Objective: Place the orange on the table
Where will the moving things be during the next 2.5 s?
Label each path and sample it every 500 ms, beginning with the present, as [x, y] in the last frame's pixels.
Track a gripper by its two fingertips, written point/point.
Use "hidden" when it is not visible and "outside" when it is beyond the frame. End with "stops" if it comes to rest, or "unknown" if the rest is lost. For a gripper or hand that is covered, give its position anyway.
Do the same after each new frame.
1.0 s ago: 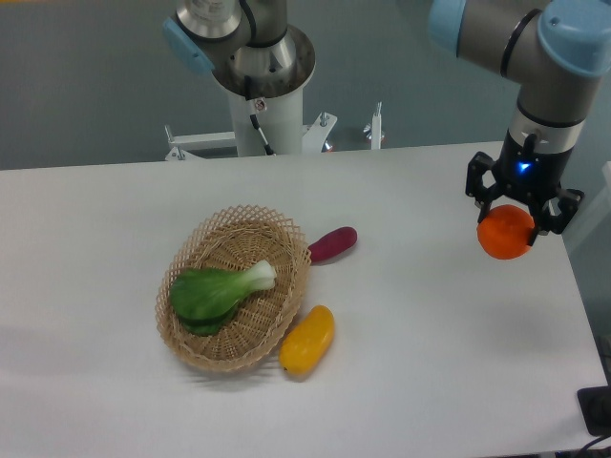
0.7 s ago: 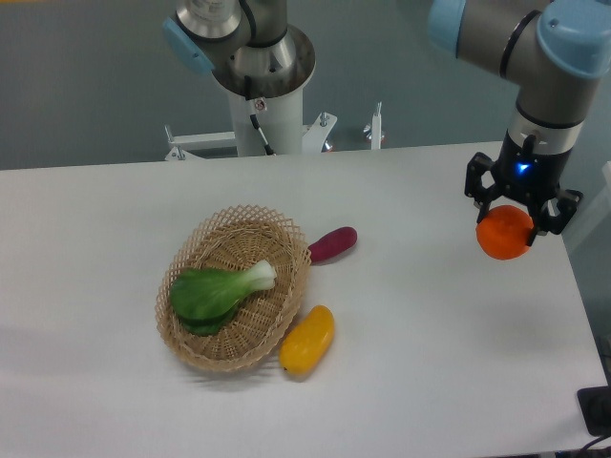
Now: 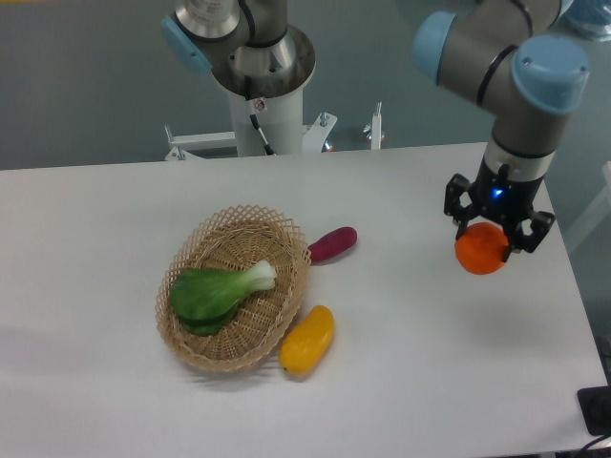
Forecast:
orange: [481, 248] [442, 280] [407, 286] [400, 287] [394, 287] [390, 287]
gripper: [500, 255]/[463, 237] [461, 288]/[427, 272] [424, 294]/[392, 276] [410, 295]/[378, 276] [412, 296]/[377, 275] [431, 302]/[385, 276]

